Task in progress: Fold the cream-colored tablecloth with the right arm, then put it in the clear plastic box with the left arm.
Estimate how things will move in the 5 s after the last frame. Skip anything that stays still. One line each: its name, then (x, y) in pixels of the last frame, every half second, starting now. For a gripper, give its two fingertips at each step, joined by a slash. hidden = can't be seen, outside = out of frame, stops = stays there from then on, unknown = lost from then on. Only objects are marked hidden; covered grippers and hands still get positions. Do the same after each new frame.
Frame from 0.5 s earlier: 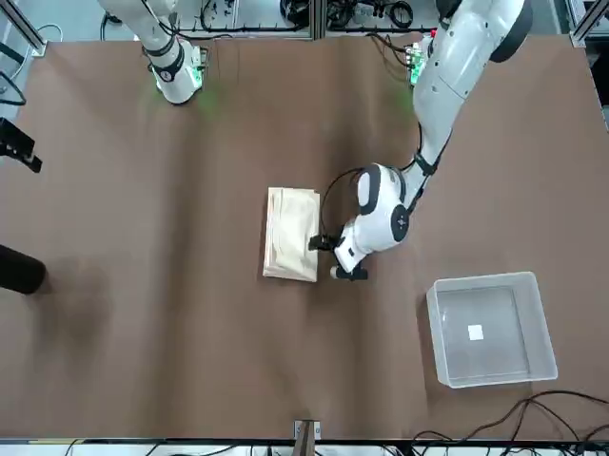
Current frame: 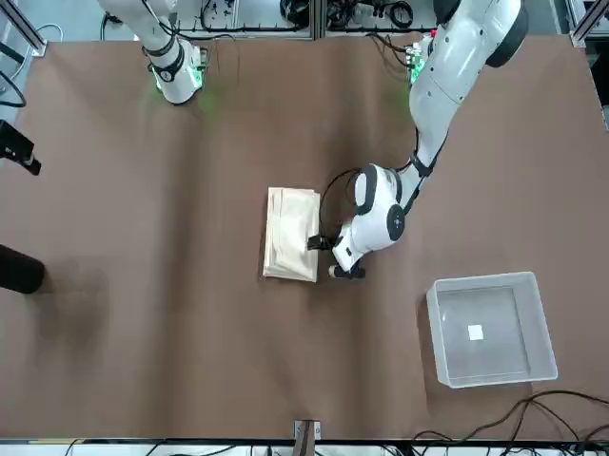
cream-colored tablecloth: (291, 234) (291, 234) (291, 234) (292, 235) (293, 236) (299, 236) (329, 230) (385, 225) (438, 227) (473, 243) (490, 266)
right gripper: (309, 240)/(308, 248) (303, 238)/(302, 246) (297, 236)/(296, 243) (297, 236)/(296, 243) (299, 238)/(298, 244) (306, 240)/(305, 243) (334, 235)/(333, 239) (391, 229)/(390, 233) (445, 230)/(444, 235) (481, 247)/(480, 252) (498, 270)/(496, 275)

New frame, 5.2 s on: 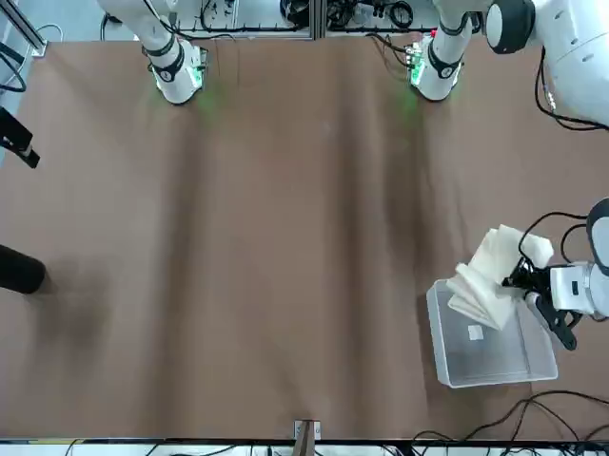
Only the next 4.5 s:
cream-colored tablecloth: (497, 276) (492, 291) (488, 304) (486, 310) (484, 319) (483, 329) stops
right gripper: (504, 279)/(502, 284) (501, 292)/(499, 297) (497, 304)/(496, 309) (491, 307)/(490, 312) (485, 310)/(485, 318) (486, 303)/(486, 317) (521, 268)/(519, 285) (533, 236)/(530, 254) (528, 206)/(526, 223) (523, 176)/(522, 193)

